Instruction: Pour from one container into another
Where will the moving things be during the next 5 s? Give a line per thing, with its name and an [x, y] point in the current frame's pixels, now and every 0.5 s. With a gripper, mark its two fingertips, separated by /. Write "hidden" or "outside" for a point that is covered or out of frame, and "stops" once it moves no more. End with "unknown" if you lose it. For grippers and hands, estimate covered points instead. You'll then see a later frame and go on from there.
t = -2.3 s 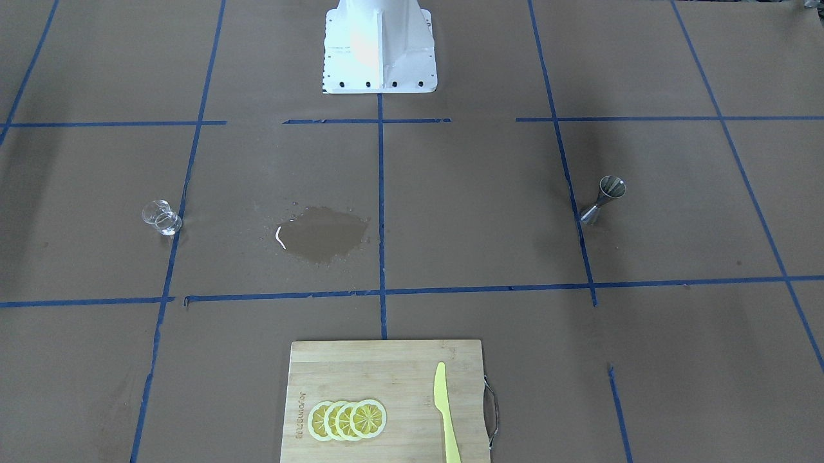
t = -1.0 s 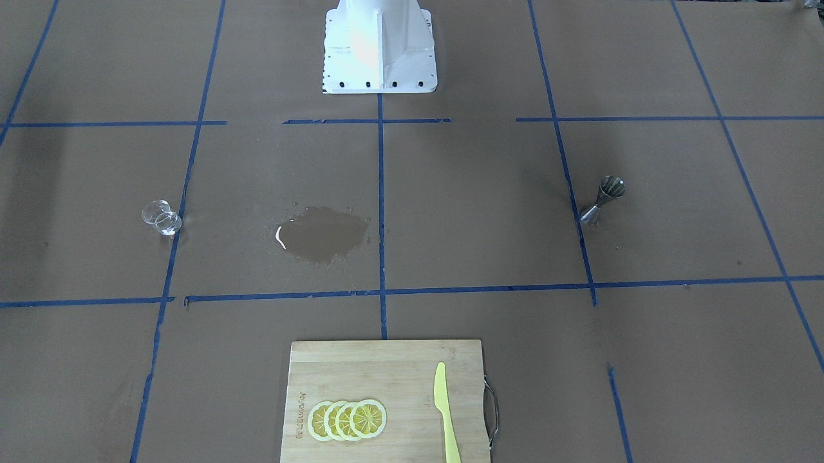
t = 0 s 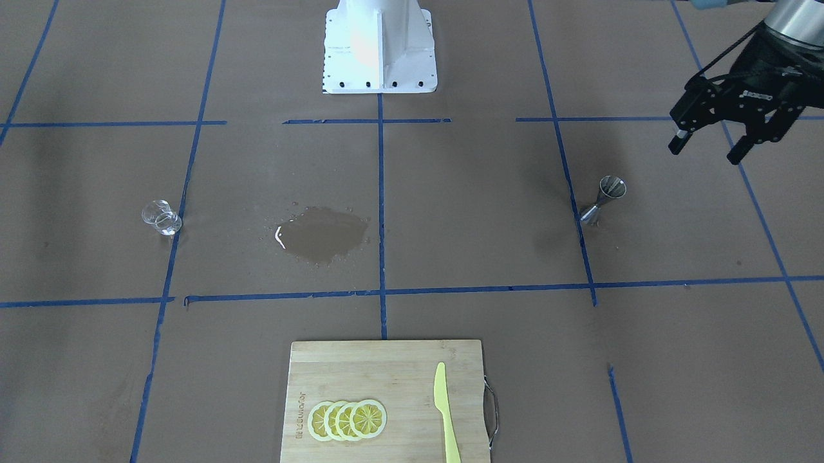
robot's left gripper: [730, 163]/[675, 153] [635, 135]/[591, 137] [601, 129]/[562, 137] [613, 156]/[574, 163] [624, 178]/[583, 181] [619, 193]/[577, 197] [611, 203]/[574, 207] [608, 206]/[577, 209] [608, 207]/[580, 210] [612, 208]/[584, 212] [611, 210]/[588, 214]
robot's right gripper: outside outside outside outside [5, 117]/outside [32, 118]/outside [50, 115]/outside [68, 113]/[15, 120] stops

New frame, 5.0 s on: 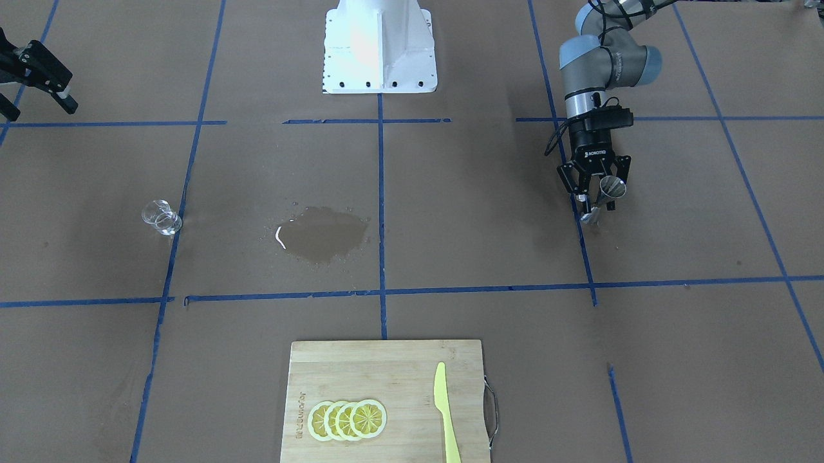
steel jigger: [603, 201] [607, 197] [603, 194] [598, 191] [578, 187] [560, 185] [546, 183] [534, 181] stops
robot's left gripper: [611, 211]/[588, 214] [608, 212]/[597, 213] [616, 209]/[604, 210] [610, 208]/[598, 207] [578, 207]/[566, 206] [544, 205]/[532, 203] [534, 203]/[521, 201] stops
robot's right gripper: [73, 111]/[20, 118] [75, 109]/[22, 117] [78, 110]/[24, 117] [91, 109]/[37, 116] [112, 120]/[58, 127] [130, 132]/[75, 138] [147, 150]/[96, 158] [158, 167]/[106, 172] [169, 181]/[118, 185] [183, 194]/[132, 198] [183, 205]/[134, 208]

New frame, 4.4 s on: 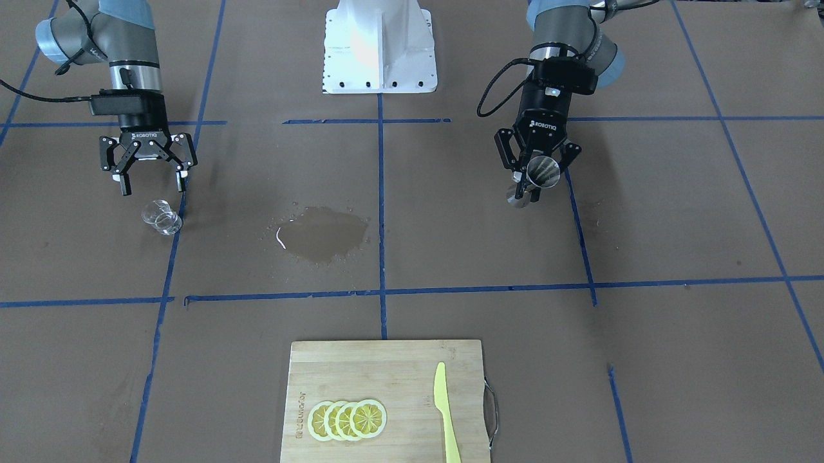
robot's right gripper: [182, 192]/[131, 196] [183, 204]/[133, 206] [190, 209]/[141, 213] [190, 211]/[142, 214] [192, 214]/[144, 217] [187, 222]/[138, 224] [189, 228]/[141, 230] [188, 228]/[141, 230] [188, 230]/[146, 232] [181, 233]/[155, 234] [177, 234]/[150, 236]

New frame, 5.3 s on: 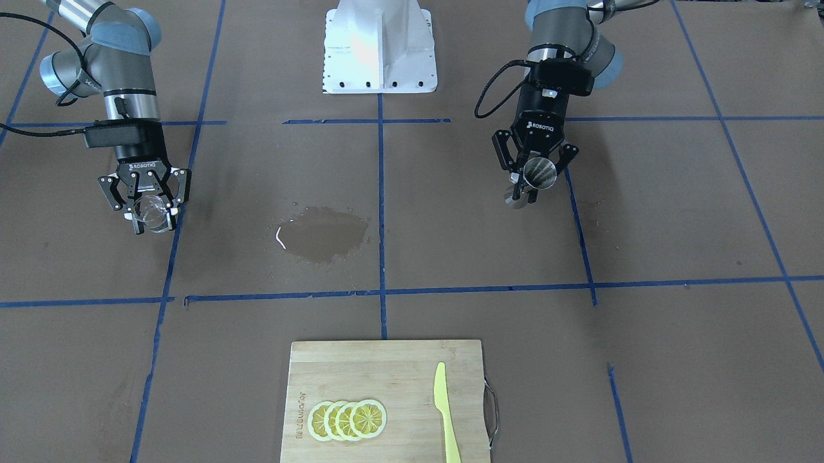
steel jigger: [532, 183] [477, 167] [423, 151] [392, 153] [370, 162] [349, 171] [334, 169] [325, 167] stops
clear glass measuring cup: [154, 213] [199, 199] [244, 185] [261, 173] [267, 161] [272, 150] [276, 150] stops
robot's left gripper: [530, 203]/[518, 201] [475, 194]/[463, 191] [416, 170]/[405, 166] [395, 173]/[385, 167] [369, 188]/[359, 182] [350, 191]/[340, 185] [335, 187]/[326, 181] [326, 187]/[317, 181] stops
robot's right gripper: [174, 230]/[145, 234] [200, 213]/[170, 220] [267, 197]/[239, 209] [290, 175]/[264, 189] [288, 162]/[263, 176] [294, 164]/[269, 177] [294, 169]/[269, 181] [294, 171]/[271, 183] [290, 175]/[268, 186] [292, 174]/[270, 184] [301, 170]/[282, 178]

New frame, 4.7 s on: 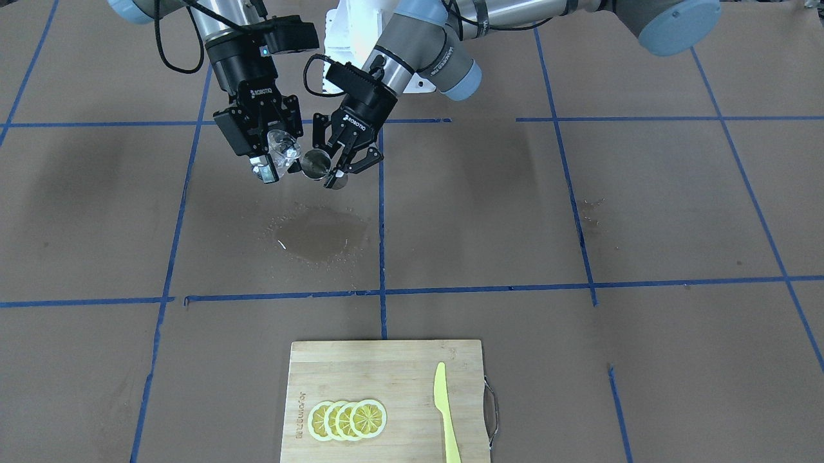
clear glass measuring cup: [278, 154] [281, 153] [284, 152] [283, 153] [282, 154] [281, 156] [281, 156] [285, 151] [290, 146] [282, 145] [256, 152]
robot's right gripper: [296, 172]/[275, 181] [301, 169]/[283, 177] [304, 168]/[289, 174] [301, 168]/[289, 172] [298, 170]/[287, 172] [294, 172]/[284, 173] [293, 171]/[285, 173] [298, 169]/[286, 171] [304, 165]/[287, 168] [309, 161]/[285, 165] [281, 176]/[247, 181]

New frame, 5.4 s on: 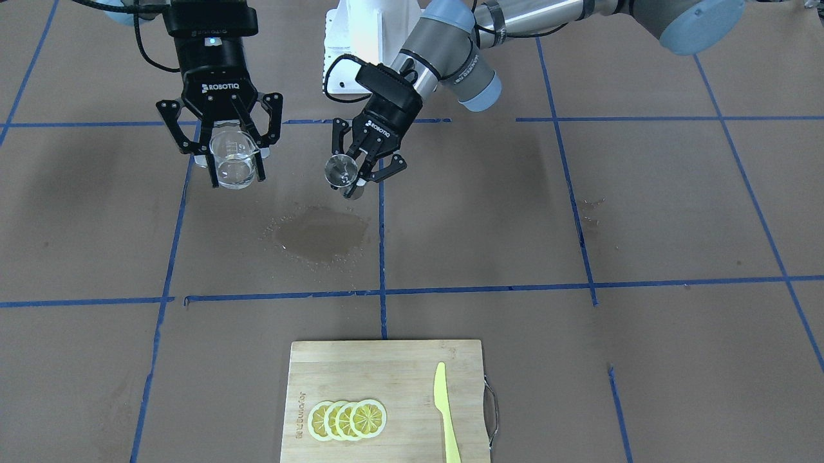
steel jigger: [344, 176] [427, 200] [511, 224] [586, 244] [607, 239] [628, 234] [626, 226] [621, 218] [616, 210] stops
clear glass measuring cup: [233, 158] [205, 169] [176, 180] [149, 189] [124, 191] [99, 193] [95, 194] [94, 195] [93, 195] [99, 195] [104, 195]
robot's left gripper: [344, 197]/[333, 190] [412, 226]/[401, 221] [498, 256]/[485, 253] [593, 263]/[582, 262] [666, 256]/[655, 257] [636, 249]/[626, 251] [638, 238]/[629, 240] [628, 230]/[619, 231] [618, 225]/[609, 227] stops
robot's right gripper: [260, 181]/[220, 187] [243, 190]/[205, 196] [218, 201]/[185, 205] [171, 214]/[139, 214] [129, 215]/[99, 214] [118, 215]/[88, 215] [118, 217]/[89, 217] [119, 218]/[89, 218] [116, 219]/[87, 219] [118, 218]/[90, 219] [127, 216]/[99, 217]

